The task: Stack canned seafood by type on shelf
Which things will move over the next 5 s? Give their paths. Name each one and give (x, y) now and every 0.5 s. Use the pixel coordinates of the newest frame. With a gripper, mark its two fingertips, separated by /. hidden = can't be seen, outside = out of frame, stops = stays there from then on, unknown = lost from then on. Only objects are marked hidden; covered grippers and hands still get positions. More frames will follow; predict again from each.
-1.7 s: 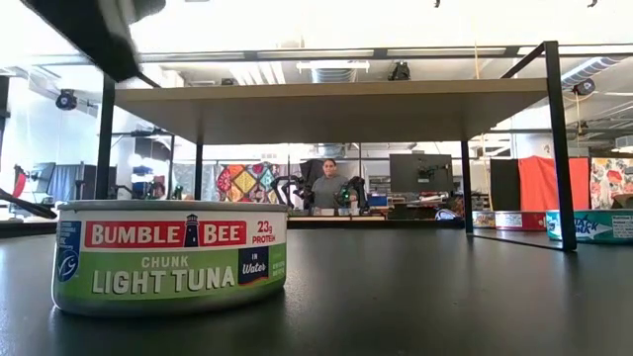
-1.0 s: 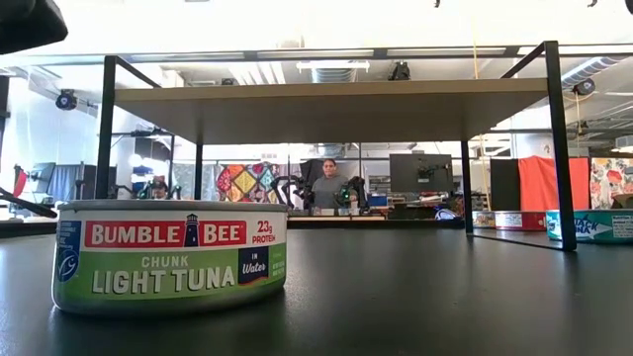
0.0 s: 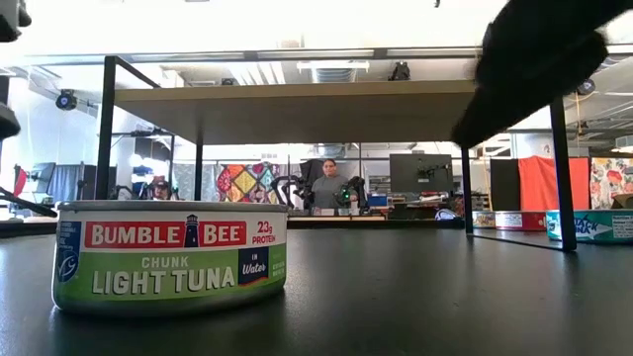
green Bumble Bee tuna can: (170, 258) (170, 258) (161, 256) (165, 253) (170, 252) (157, 250) (148, 249) (143, 248) (287, 257) (436, 265) (502, 267)
left gripper: outside (46, 277)/(69, 265) (38, 276)/(67, 264) (47, 276)/(78, 263) (55, 277)/(86, 264) (44, 281)/(77, 266) (36, 283)/(70, 267) (25, 286)/(60, 269) outside outside (259, 122)/(252, 119)
right gripper: (456, 139)/(467, 145) (339, 215)/(354, 215) (194, 262)/(245, 248) (135, 272)/(212, 249) (138, 270)/(215, 246) (116, 269)/(217, 246) (96, 275)/(217, 251) (87, 281)/(209, 252) outside outside (507, 89)/(519, 83)

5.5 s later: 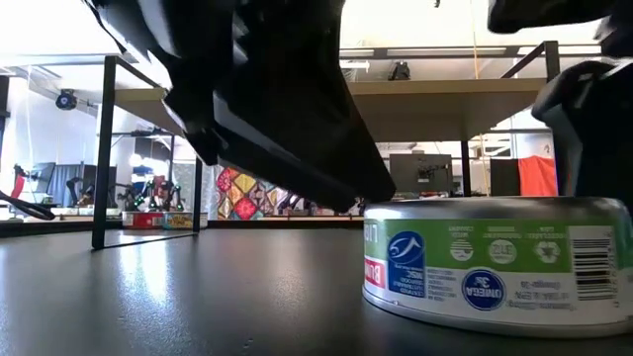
green Bumble Bee tuna can: (502, 267) (442, 208) (347, 178) (313, 179) (270, 173) (199, 168) (117, 171) (85, 207) (81, 254) (81, 254) (99, 252)
left gripper: (388, 200)/(346, 210) (341, 198)/(307, 206) (278, 212)/(252, 220) (275, 273)/(250, 274) (232, 274)/(210, 271) (146, 258)/(129, 252) (59, 251)/(46, 244) (37, 259)/(39, 249) (25, 262)/(44, 252) outside outside
right gripper: (572, 237)/(584, 229) (532, 140)/(504, 127) (431, 102)/(402, 94) (355, 76)/(329, 66) (367, 80)/(365, 77) (287, 100)/(306, 105) (137, 120)/(157, 126) (129, 116)/(141, 123) (179, 123)/(201, 131) (339, 152)/(367, 159) (394, 155)/(426, 163)

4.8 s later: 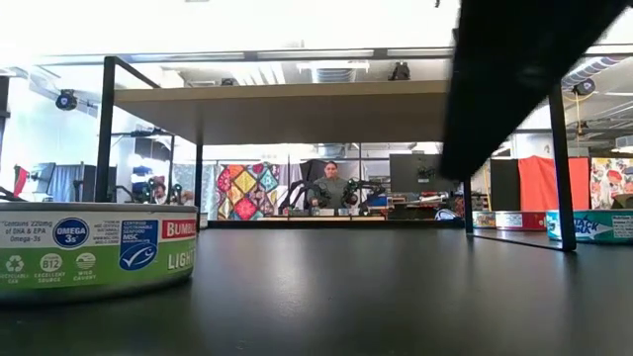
green Bumble Bee tuna can: (81, 254) (127, 249) (174, 244) (173, 244) (100, 273) (95, 273) (95, 273) (95, 273) (95, 273) (95, 273) (139, 267)
left gripper: outside (21, 271)/(33, 261) (71, 271)/(87, 260) (67, 272)/(85, 259) (89, 252)/(107, 245) outside outside outside outside outside outside
right gripper: (443, 170)/(457, 176) (320, 138)/(376, 151) (203, 155)/(269, 172) (215, 209)/(265, 223) (157, 141)/(250, 192) (218, 87)/(279, 123) (425, 92)/(438, 96) (488, 48)/(503, 51) (443, 88)/(456, 92) (398, 129)/(409, 133) (292, 179)/(346, 175)

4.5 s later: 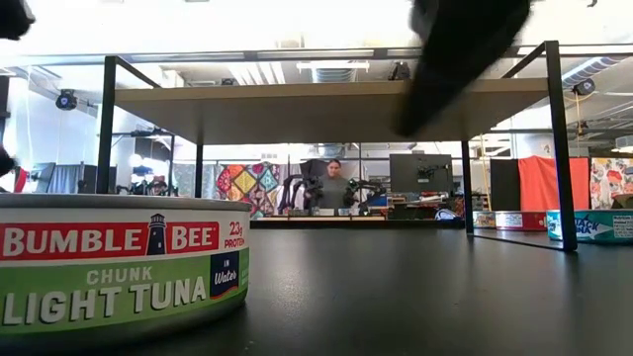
green Bumble Bee tuna can: (95, 273) (139, 267) (184, 260) (192, 258) (166, 261) (160, 261) hidden hidden (166, 97) hidden hidden
left gripper: outside outside (63, 289)/(91, 272) (85, 287)/(110, 270) (57, 281)/(87, 266) (49, 280)/(79, 265) (54, 274)/(83, 260) (59, 269)/(87, 256) (87, 190)/(109, 178) (148, 97)/(150, 132) (275, 73)/(258, 102)
right gripper: (398, 129)/(409, 133) (292, 179)/(346, 175) (186, 229)/(282, 218) (164, 294)/(286, 258) (91, 311)/(247, 265) (87, 311)/(242, 265) (92, 305)/(246, 261) (97, 299)/(251, 257) (71, 71)/(277, 160) outside outside

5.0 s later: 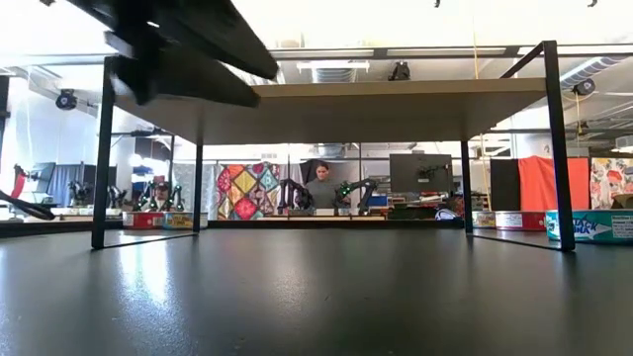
green Bumble Bee tuna can: hidden hidden (456, 42) (439, 70) (430, 75) (427, 75) (427, 77) (429, 78) (433, 78) stops
left gripper: (275, 73)/(258, 102) (278, 50)/(281, 51) (281, 27)/(304, 1) (326, 33)/(351, 10) (353, 41)/(373, 21) (364, 42)/(382, 22) (392, 34)/(410, 12) (422, 52)/(442, 33) (440, 71)/(460, 55) (444, 68)/(462, 55) (447, 58)/(459, 55)
right gripper: outside outside (447, 40)/(477, 57) (429, 73)/(462, 80) (423, 79)/(456, 85) (425, 79)/(457, 85) (423, 82)/(456, 87) (424, 82)/(457, 87) (429, 83)/(460, 87) stops

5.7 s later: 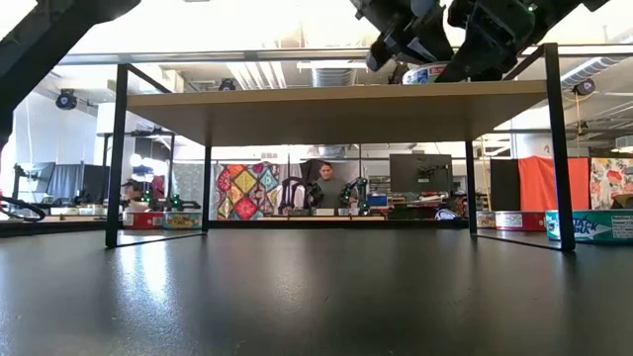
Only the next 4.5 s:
green Bumble Bee tuna can: (438, 78) (439, 78) (442, 76) (440, 76) (437, 76) (435, 76) (424, 83) (414, 91) stops
wooden shelf with black metal frame: (338, 133) (338, 133) (338, 133) (338, 133) (338, 133) (338, 133) (329, 136) (320, 140) stops
left gripper: (443, 68)/(459, 63) (442, 69)/(459, 65) (445, 67)/(462, 61) (431, 48)/(448, 41) (417, 28)/(434, 20) (404, 9)/(420, 0) outside outside (272, 26)/(280, 9) (283, 34)/(290, 20)
right gripper: (434, 83)/(465, 87) (436, 83)/(467, 87) (458, 26)/(458, 51) (496, 64)/(500, 78) (535, 102)/(543, 104) (574, 140)/(586, 131) (563, 143)/(572, 135) (552, 146)/(559, 140) (612, 172)/(614, 167) (594, 189)/(600, 186)

